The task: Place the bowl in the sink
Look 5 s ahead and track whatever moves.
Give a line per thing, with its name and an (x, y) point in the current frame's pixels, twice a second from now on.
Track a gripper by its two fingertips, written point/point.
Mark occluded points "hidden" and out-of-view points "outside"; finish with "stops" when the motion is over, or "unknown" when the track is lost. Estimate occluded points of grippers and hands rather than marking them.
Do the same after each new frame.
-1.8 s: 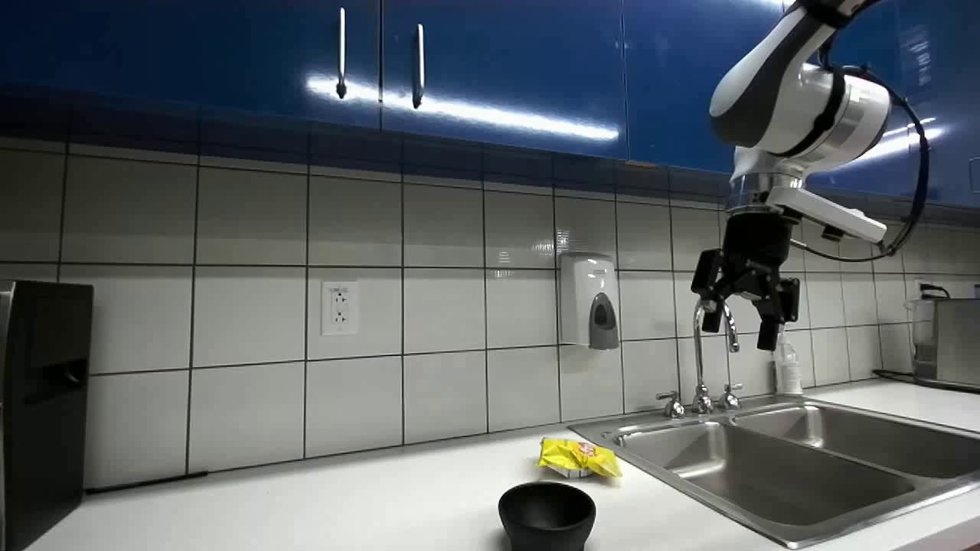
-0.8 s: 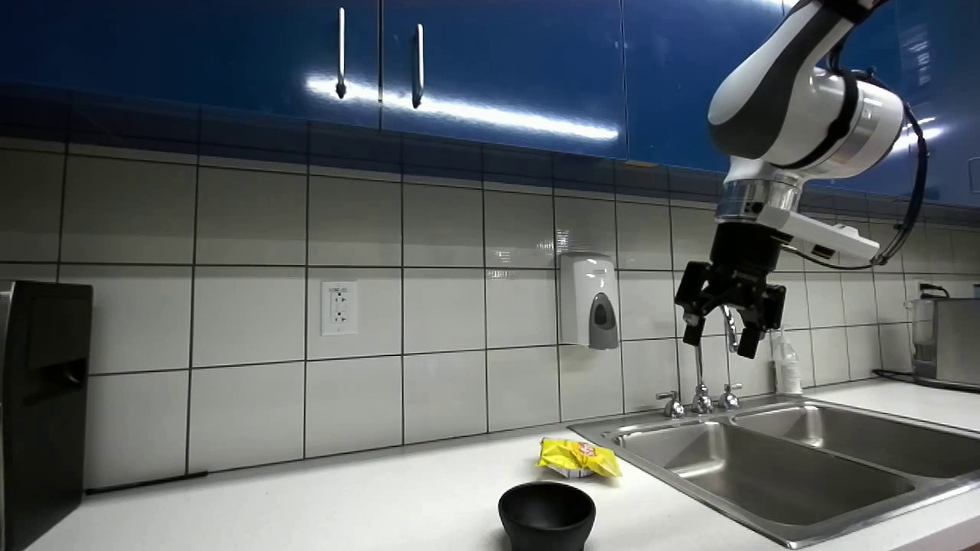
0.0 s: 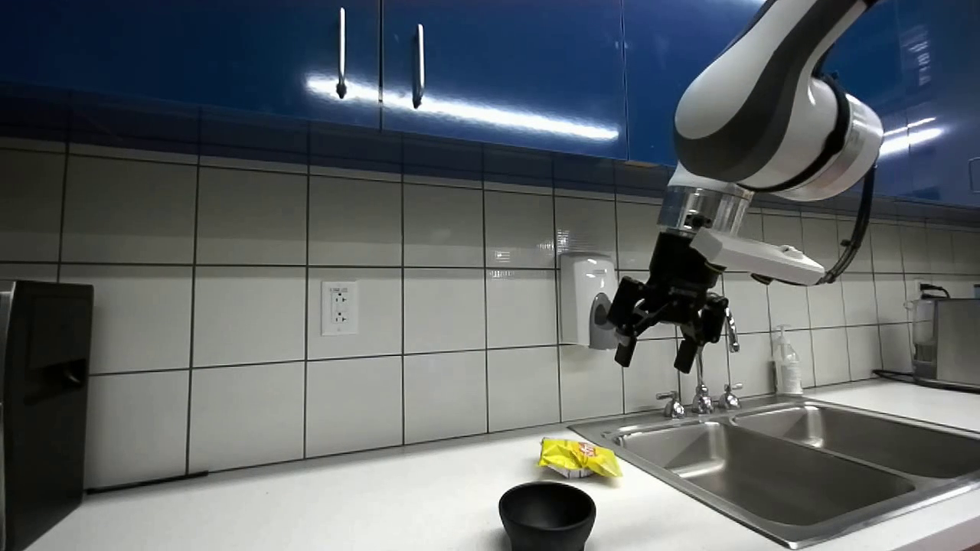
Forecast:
black bowl: (547, 519) (547, 519) (547, 519) (547, 519) (547, 519) (545, 518) (539, 514) (533, 509) (544, 489) (560, 466) (579, 441)
gripper: (678, 368)/(625, 364) (658, 401)/(601, 403) (645, 428)/(586, 433) (620, 443)/(561, 450) (611, 474)/(552, 482) (614, 494)/(555, 503) (598, 506)/(561, 511) (577, 503)/(570, 504) (575, 493)/(569, 493) (586, 464)/(581, 464) (618, 437)/(612, 437)

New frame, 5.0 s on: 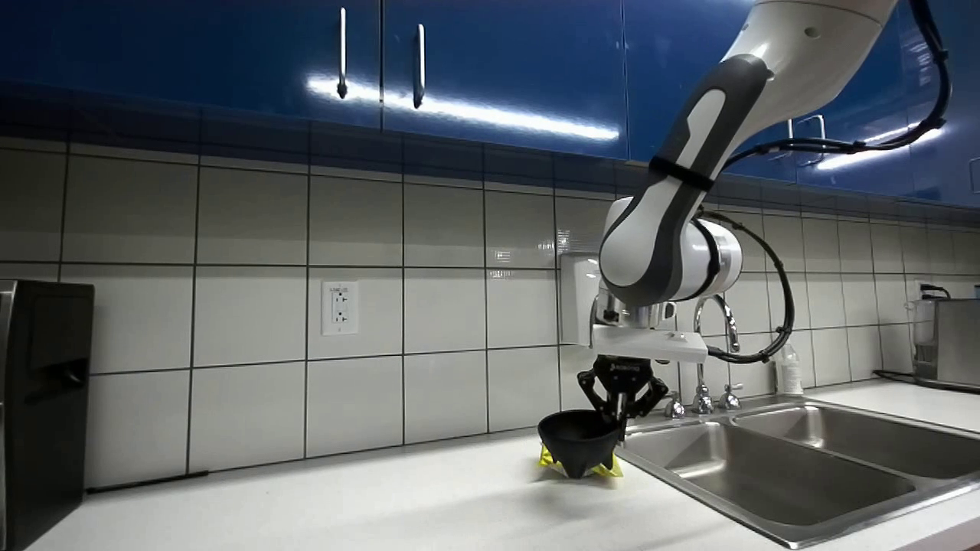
black bowl: (579, 441) (616, 424) (651, 410) (677, 419) (703, 428) (720, 447) (725, 471) (727, 489) (729, 501) (730, 506) (732, 510)
gripper: (618, 437)/(612, 437) (656, 421)/(650, 420) (686, 409)/(681, 408) (716, 412)/(711, 411) (743, 427)/(738, 426) (760, 450)/(754, 448) (765, 476)/(760, 475) (764, 493)/(759, 492) (765, 505)/(760, 504) (778, 504)/(745, 498) (780, 484)/(727, 475)

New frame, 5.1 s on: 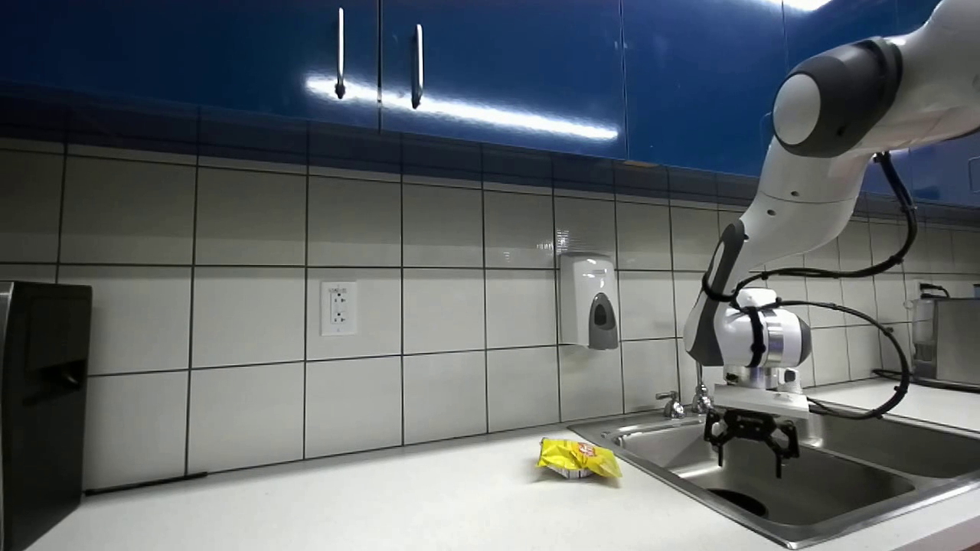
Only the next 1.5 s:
gripper: (776, 475)/(724, 466) (766, 450)/(713, 442) (758, 426)/(705, 420) (762, 406)/(711, 401)

